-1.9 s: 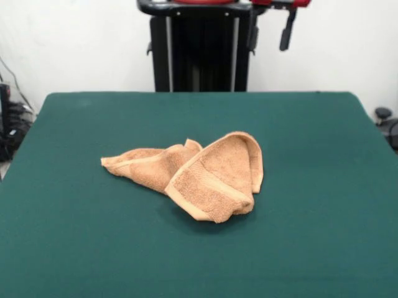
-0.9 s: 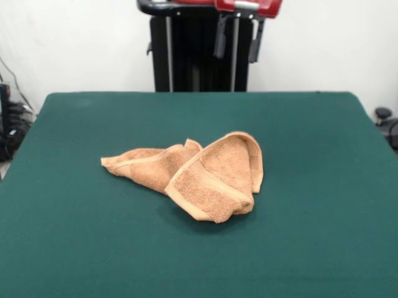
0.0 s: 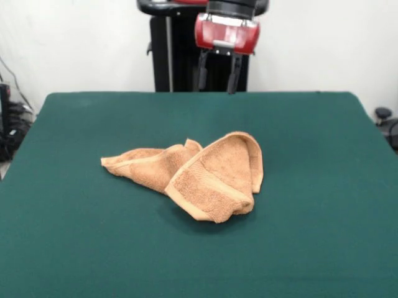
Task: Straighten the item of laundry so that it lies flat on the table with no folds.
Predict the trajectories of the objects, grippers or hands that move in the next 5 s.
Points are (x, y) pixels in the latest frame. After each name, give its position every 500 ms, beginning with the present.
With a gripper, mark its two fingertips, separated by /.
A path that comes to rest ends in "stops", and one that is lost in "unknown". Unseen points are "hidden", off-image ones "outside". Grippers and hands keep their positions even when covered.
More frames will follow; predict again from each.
gripper: (228, 93)/(206, 89) (252, 103)/(231, 99) (257, 113)/(237, 109) (254, 114)/(236, 110) (268, 107)/(248, 103) (263, 120)/(242, 116) (225, 147)/(205, 142) (182, 174)/(163, 168) (186, 188)/(166, 183) (213, 188)/(191, 184) (231, 190)/(208, 187)

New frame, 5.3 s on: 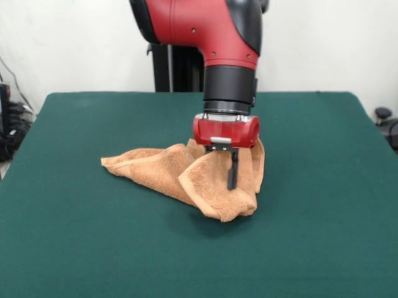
orange towel: (198, 174) (199, 174) (196, 169) (177, 142) (175, 116) (180, 93) (198, 80) (218, 71) (219, 73) (229, 84) (237, 105)
gripper: (231, 190)/(209, 187) (221, 188)/(221, 188) (221, 175)/(221, 175) (168, 113)/(168, 113) (155, 72)/(155, 72) (179, 43)/(179, 43) (220, 9)/(220, 9) outside outside (230, 20)/(230, 20) (231, 58)/(231, 58)

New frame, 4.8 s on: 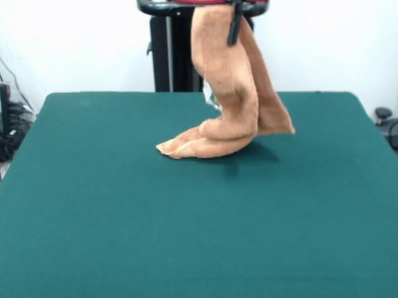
orange towel: (234, 97) (241, 117) (244, 125) (248, 129) (251, 132) (252, 133) (255, 132) (262, 131) (264, 134) stops
gripper: (228, 43)/(228, 43) (241, 79)/(241, 79) (248, 95)/(248, 95) (282, 101)/(282, 101) (295, 109)/(295, 109) (317, 121)/(293, 116) (324, 118)/(300, 113) (349, 68)/(321, 65) (314, 58)/(286, 55) (297, 72)/(271, 68) (282, 88)/(257, 83)

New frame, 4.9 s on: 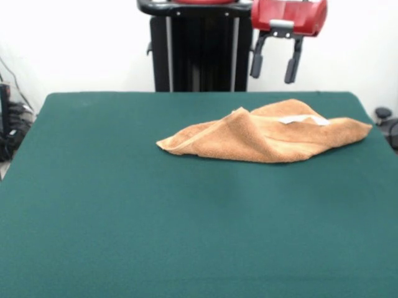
gripper: (288, 82)/(262, 78) (270, 96)/(253, 93) (262, 96)/(259, 96) (271, 98)/(248, 94) (266, 107)/(244, 103) (281, 103)/(261, 98) (283, 85)/(264, 79) (264, 86)/(246, 79) (237, 99)/(219, 92) (240, 106)/(222, 100) (250, 116)/(231, 110)

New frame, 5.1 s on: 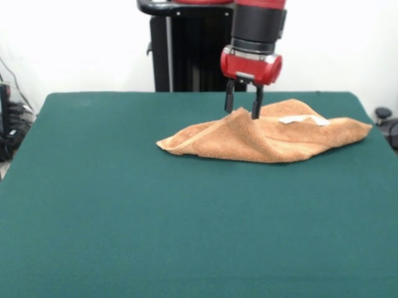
gripper: (254, 120)/(235, 115) (255, 124)/(236, 119) (257, 122)/(238, 117) (260, 123)/(241, 118) (271, 118)/(252, 114) (275, 111)/(254, 108) (276, 112)/(255, 108) (268, 116)/(248, 112) (261, 121)/(242, 117) (264, 113)/(246, 108) (259, 100)/(240, 95)

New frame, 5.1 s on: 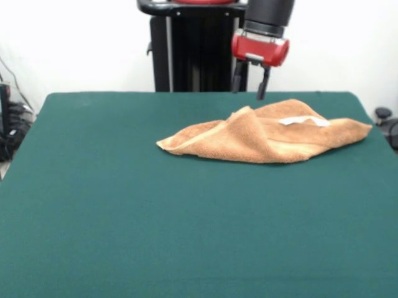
gripper: (258, 100)/(239, 94) (246, 100)/(228, 95) (242, 104)/(224, 99) (255, 111)/(236, 107) (255, 120)/(237, 117) (252, 120)/(235, 117) (259, 123)/(241, 120) (259, 119)/(250, 118) (257, 114)/(257, 114) (254, 110)/(254, 110) (256, 127)/(256, 127)

